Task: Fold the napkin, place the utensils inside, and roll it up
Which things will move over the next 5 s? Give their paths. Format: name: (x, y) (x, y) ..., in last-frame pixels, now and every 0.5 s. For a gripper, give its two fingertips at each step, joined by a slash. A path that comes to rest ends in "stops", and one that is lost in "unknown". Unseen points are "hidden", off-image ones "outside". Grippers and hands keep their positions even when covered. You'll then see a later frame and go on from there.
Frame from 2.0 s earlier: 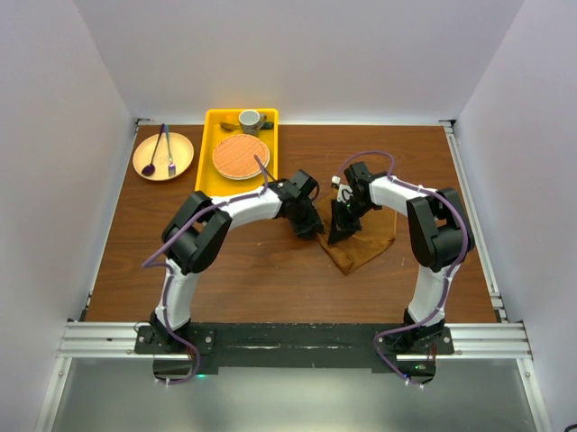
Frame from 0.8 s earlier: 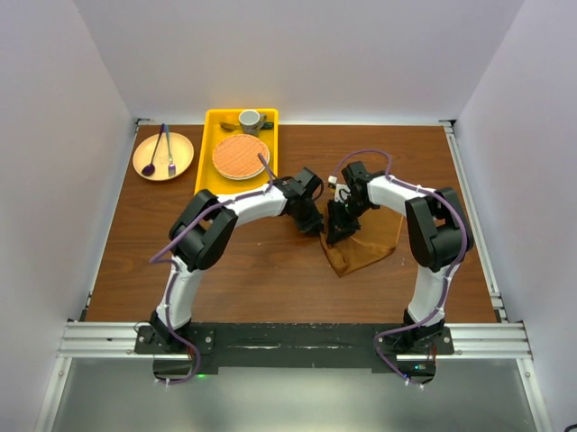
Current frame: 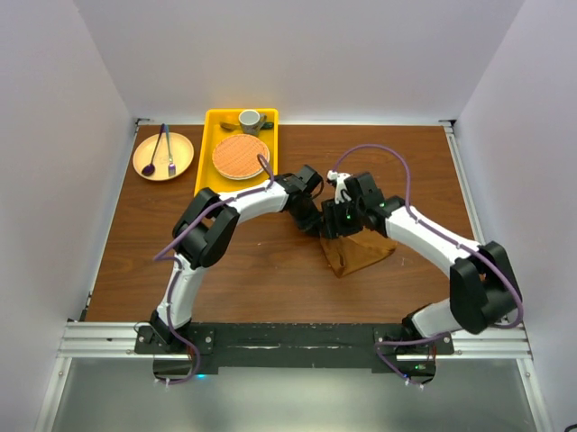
brown cloth napkin: (360, 236) (360, 236) (358, 236) (356, 236) (350, 237) (345, 237) (346, 236) stops
robot's left gripper: (320, 235)/(322, 234) (319, 238)/(321, 236) (317, 238)/(320, 237) (317, 238)/(319, 236) (307, 237)/(312, 234) (303, 228)/(316, 223) (306, 216)/(311, 216) (317, 222)/(317, 222) (300, 212)/(314, 211) (302, 239)/(320, 229) (312, 240)/(324, 228)
robot's right gripper: (323, 235)/(336, 231) (318, 243)/(328, 239) (317, 248)/(327, 244) (319, 245)/(324, 243) (312, 244)/(312, 244) (312, 245)/(313, 245) (316, 243)/(316, 243) (321, 242)/(321, 242) stops

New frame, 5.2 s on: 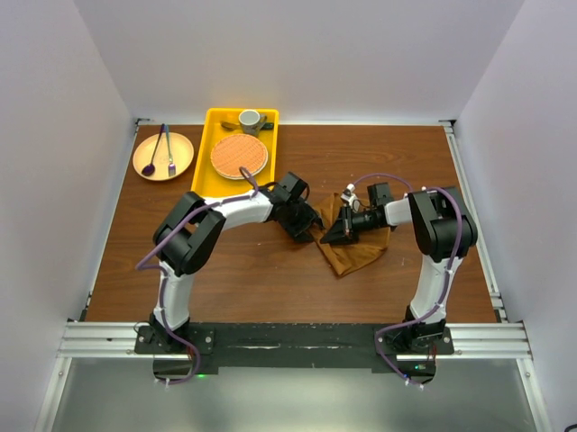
brown cloth napkin: (350, 234) (350, 233) (348, 231) (345, 230) (343, 231) (341, 230) (340, 228) (339, 226) stops
robot's left gripper: (312, 239)/(323, 229) (315, 237)/(321, 230) (317, 235)/(320, 233) (313, 235)/(315, 234) (310, 237)/(312, 236) (307, 234)/(309, 233) (306, 233)/(308, 232) (306, 232)/(308, 231) (299, 230)/(308, 225) (297, 208)/(311, 201) (311, 206)/(318, 203)
robot's right gripper: (322, 241)/(322, 242) (321, 238)/(321, 238) (322, 239)/(323, 240) (310, 235)/(328, 227) (310, 244)/(327, 232) (310, 249)/(324, 240) (303, 244)/(316, 237) (311, 238)/(312, 237) (313, 236)/(313, 236) (313, 232)/(313, 232) (317, 235)/(317, 235)

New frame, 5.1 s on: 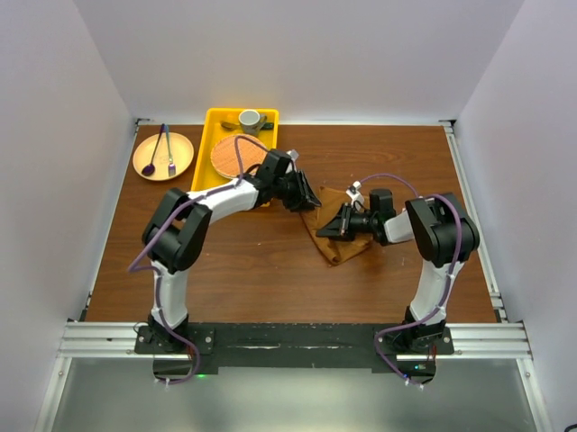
robot's left gripper: (314, 207)/(320, 204) (312, 199)/(316, 197) (319, 189)/(321, 188) (323, 223)/(323, 223) stops
robot's right gripper: (318, 235)/(318, 235) (322, 237)/(322, 237) (322, 237)/(323, 237) (322, 237)/(323, 237) (324, 237)/(326, 238) (332, 233)/(343, 236) (339, 248)/(347, 247) (345, 249)/(355, 248) (341, 258)/(350, 257) (329, 248)/(348, 240) (308, 239)/(324, 226)

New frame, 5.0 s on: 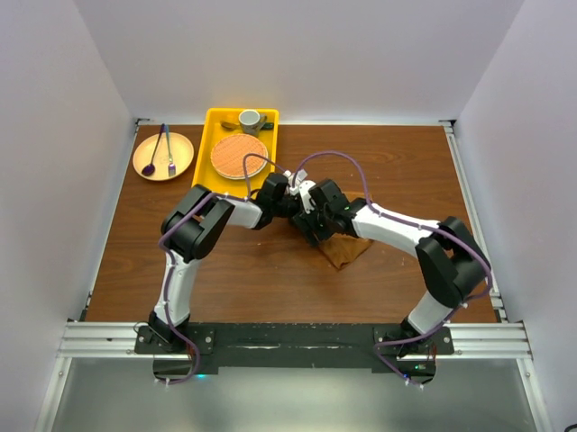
brown cloth napkin: (340, 226) (337, 225) (325, 224) (320, 229) (322, 233) (327, 235) (329, 236) stops
robot's left gripper: (322, 225)/(322, 225) (321, 226)/(321, 226) (314, 211)/(317, 209) (306, 184)/(311, 182) (281, 176)/(294, 173) (287, 224)/(305, 218) (293, 233)/(307, 225) (302, 228)/(304, 226) stops
robot's right gripper: (308, 240)/(324, 226) (316, 240)/(320, 237) (305, 239)/(309, 236) (301, 240)/(305, 239) (295, 238)/(298, 239) (304, 240)/(306, 242) (304, 241)/(306, 243) (305, 240)/(307, 242) (305, 236)/(320, 233) (298, 250)/(316, 240) (298, 251)/(314, 243)

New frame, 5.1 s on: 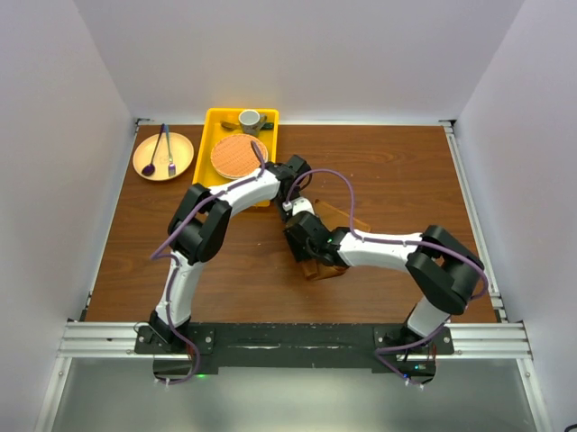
brown cloth napkin: (328, 239) (325, 239) (320, 236) (317, 230) (317, 229) (316, 227) (314, 228) (310, 230) (310, 230) (310, 230) (304, 240)
robot's left gripper: (301, 232)/(304, 231) (302, 231)/(304, 230) (283, 216)/(306, 210) (301, 212)/(303, 211) (307, 218)/(307, 218) (304, 222)/(304, 222) (303, 221)/(303, 221) (297, 194)/(304, 191) (251, 196)/(258, 191) (251, 204)/(258, 200) (252, 203)/(259, 199)
robot's right gripper: (297, 250)/(312, 242) (306, 245)/(308, 244) (302, 240)/(303, 240) (306, 240)/(307, 241) (306, 240)/(307, 241) (316, 240)/(322, 241) (326, 251)/(334, 250) (312, 226)/(330, 218) (297, 250)/(310, 235) (301, 246)/(310, 233) (302, 246)/(305, 242)

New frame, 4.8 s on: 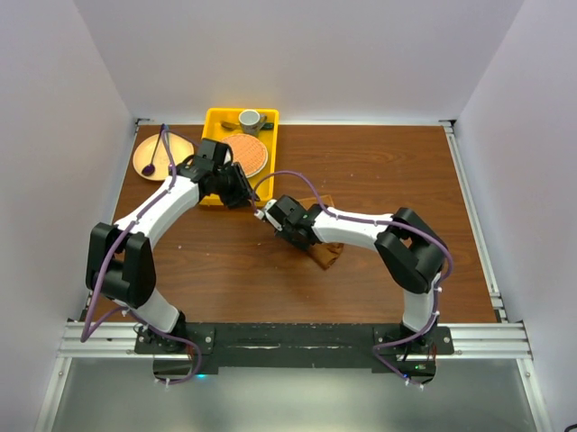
brown cloth napkin: (310, 230) (296, 253) (292, 257) (289, 259) (290, 259) (289, 256) (288, 255) (288, 254) (285, 254) (285, 255) (290, 257)
robot's left gripper: (251, 203)/(258, 199) (253, 207)/(260, 203) (247, 233)/(265, 226) (254, 254)/(273, 247) (271, 243)/(272, 242) (276, 240)/(279, 239) (277, 240)/(279, 239) (277, 240)/(279, 239) (255, 235)/(281, 230) (265, 225)/(275, 222) (274, 237)/(275, 236)
robot's right gripper: (303, 242)/(306, 238) (289, 263)/(293, 259) (274, 265)/(276, 266) (275, 266)/(277, 267) (276, 263)/(279, 264) (270, 268)/(285, 259) (275, 263)/(292, 248) (284, 257)/(286, 256) (281, 260)/(282, 259) (279, 262)/(280, 262) (285, 262)/(290, 262)

